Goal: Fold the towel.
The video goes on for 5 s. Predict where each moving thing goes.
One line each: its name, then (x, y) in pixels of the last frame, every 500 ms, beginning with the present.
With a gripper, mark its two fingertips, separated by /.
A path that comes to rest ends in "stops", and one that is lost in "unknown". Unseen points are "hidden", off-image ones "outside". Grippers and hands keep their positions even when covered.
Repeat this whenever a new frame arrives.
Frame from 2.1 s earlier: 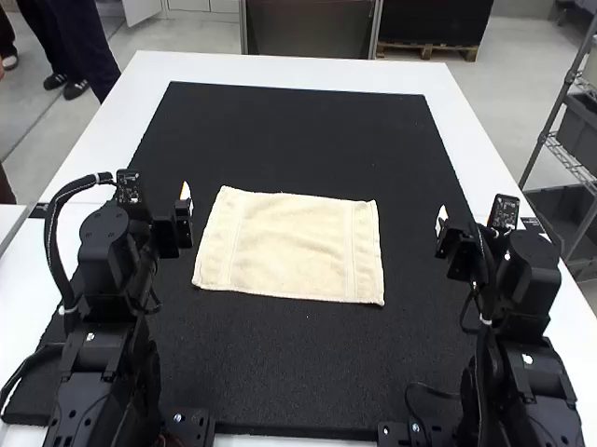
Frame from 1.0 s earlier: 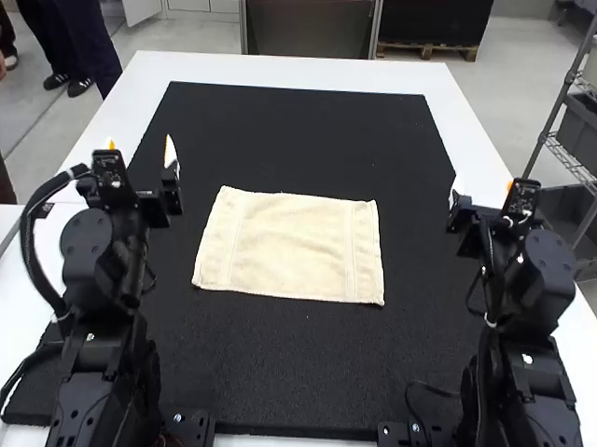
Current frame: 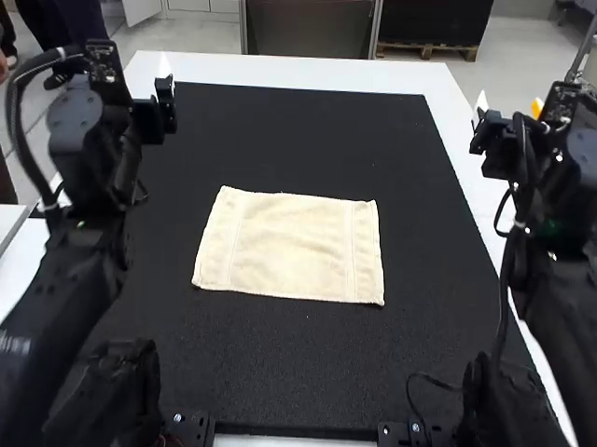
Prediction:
robot's left gripper: (107, 63)/(162, 60) (130, 105)/(177, 104) (160, 155)/(202, 163) (183, 176)/(219, 180) (191, 199)/(225, 201) (193, 190)/(226, 193) (198, 183)/(230, 189) (202, 185)/(232, 191) (205, 184)/(235, 190) stops
robot's right gripper: (484, 93)/(538, 94) (443, 131)/(487, 128) (415, 176)/(451, 170) (389, 186)/(422, 177) (381, 201)/(410, 193) (375, 197)/(403, 188) (368, 201)/(395, 193) (363, 195)/(389, 187) (361, 198)/(386, 190) (358, 200)/(384, 192) (355, 198)/(380, 190)

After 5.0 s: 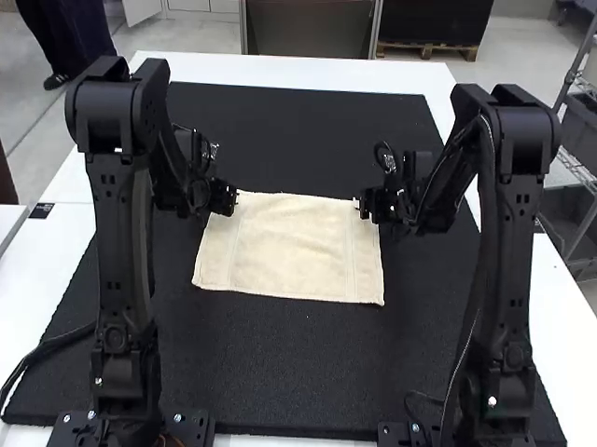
robot's left gripper: (207, 188)/(236, 193) (209, 191)/(233, 195) (212, 194)/(232, 197) (215, 194)/(229, 197) (215, 194)/(229, 197) (214, 195)/(229, 197) (215, 195)/(229, 198) (222, 196)/(222, 196) (224, 196)/(224, 196) (224, 191)/(224, 191) (215, 188)/(215, 188)
robot's right gripper: (355, 198)/(380, 190) (356, 198)/(380, 191) (360, 195)/(375, 192) (350, 198)/(373, 192) (349, 200)/(373, 192) (358, 201)/(384, 195) (361, 205)/(381, 200) (369, 203)/(369, 203) (369, 201)/(369, 201) (374, 186)/(374, 186) (376, 184)/(376, 184)

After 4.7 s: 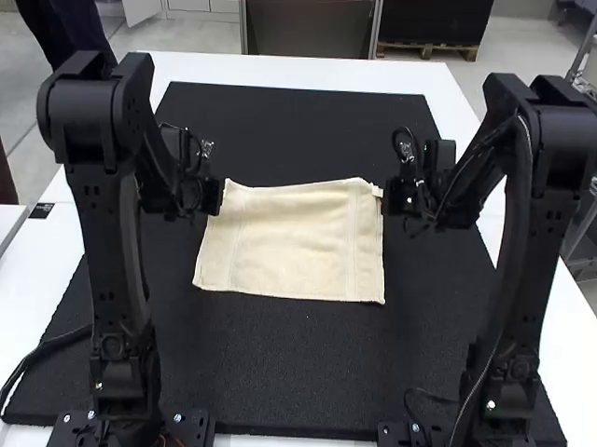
cream towel: (293, 240) (292, 240) (292, 243) (292, 247) (292, 250) (294, 248) (294, 249) (294, 255) (294, 260) (294, 264) (293, 267)
robot's left gripper: (222, 191)/(222, 191) (215, 191)/(215, 191) (213, 198)/(213, 198) (213, 201)/(213, 201) (212, 207)/(212, 207) (207, 212)/(207, 212) (206, 206)/(206, 206) (207, 221)/(207, 221) (206, 230)/(207, 230) (206, 240)/(206, 240) (206, 239)/(206, 239)
robot's right gripper: (375, 185)/(375, 185) (377, 187)/(377, 187) (379, 192)/(379, 192) (380, 199)/(380, 199) (380, 205)/(380, 205) (388, 204)/(388, 204) (389, 207)/(389, 207) (388, 218)/(388, 218) (387, 227)/(387, 227) (389, 241)/(389, 241) (390, 251)/(390, 251)

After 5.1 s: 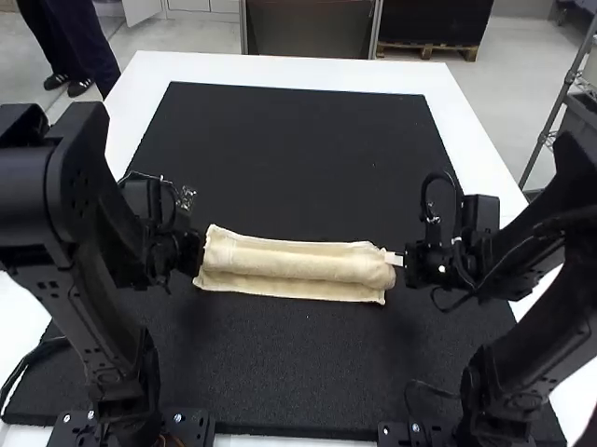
robot's left gripper: (204, 240)/(206, 240) (193, 233)/(211, 240) (184, 225)/(218, 237) stops
robot's right gripper: (389, 253)/(391, 252) (382, 252)/(403, 244) (381, 243)/(405, 235) (382, 249)/(408, 244) (370, 256)/(394, 248) (369, 260)/(393, 253) (362, 259)/(386, 250) (369, 256)/(377, 253) (373, 255)/(373, 255) (373, 236)/(373, 236) (371, 240)/(371, 239)

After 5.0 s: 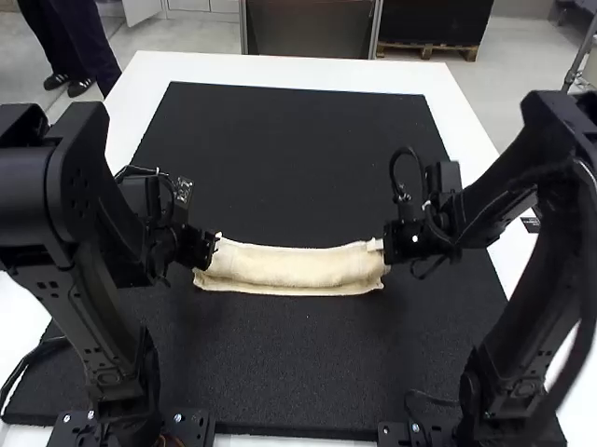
cream towel: (291, 267) (291, 268) (291, 268) (291, 268) (290, 268) (290, 268) (290, 258) (280, 259) (272, 258) (265, 258) (261, 258)
robot's left gripper: (184, 223)/(218, 234) (184, 223)/(218, 234) (184, 223)/(218, 234) (184, 223)/(218, 234) (184, 223)/(218, 234) (184, 223)/(218, 234) (182, 219)/(217, 229) (170, 216)/(206, 223) (170, 217)/(206, 222) (169, 212)/(205, 217) (169, 210)/(205, 214)
robot's right gripper: (371, 240)/(371, 239) (360, 252)/(380, 244) (364, 260)/(387, 252) (361, 262)/(384, 253) (369, 262)/(369, 262) (368, 260)/(368, 260) (367, 231)/(367, 231) (340, 232)/(340, 232) (316, 221)/(316, 221) (298, 225)/(298, 224) (282, 223)/(282, 223)

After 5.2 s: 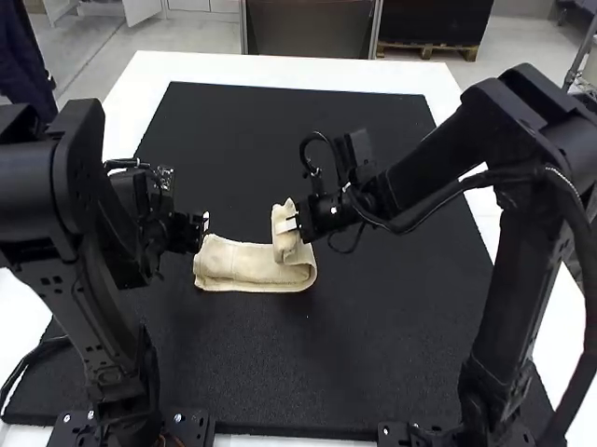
cream towel: (259, 258) (256, 256) (253, 256) (251, 256) (249, 256) stops
robot's left gripper: (169, 211)/(205, 214) (168, 211)/(204, 214) (157, 212)/(194, 213) (154, 212)/(191, 213) (155, 214)/(193, 215) (156, 214)/(193, 215) (156, 214)/(193, 215) (156, 213)/(193, 214) (154, 214)/(191, 215) (151, 213)/(189, 213) (150, 203)/(188, 205)
robot's right gripper: (278, 224)/(278, 224) (267, 222)/(267, 222) (257, 220)/(257, 220) (250, 222)/(250, 222) (244, 226)/(244, 226) (238, 222)/(241, 221) (231, 223)/(245, 214) (228, 228)/(241, 219) (222, 237)/(222, 237) (217, 219)/(218, 219) (219, 232)/(219, 232)

